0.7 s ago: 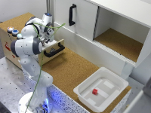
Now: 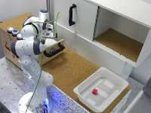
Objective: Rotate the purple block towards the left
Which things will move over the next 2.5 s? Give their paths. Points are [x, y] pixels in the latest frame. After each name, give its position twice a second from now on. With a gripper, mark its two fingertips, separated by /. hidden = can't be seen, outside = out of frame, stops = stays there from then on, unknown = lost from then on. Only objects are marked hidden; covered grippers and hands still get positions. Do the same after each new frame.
gripper: [45, 39]/[42, 39] [44, 40]/[42, 41] [48, 38]/[46, 40] [50, 32]/[44, 35] stops

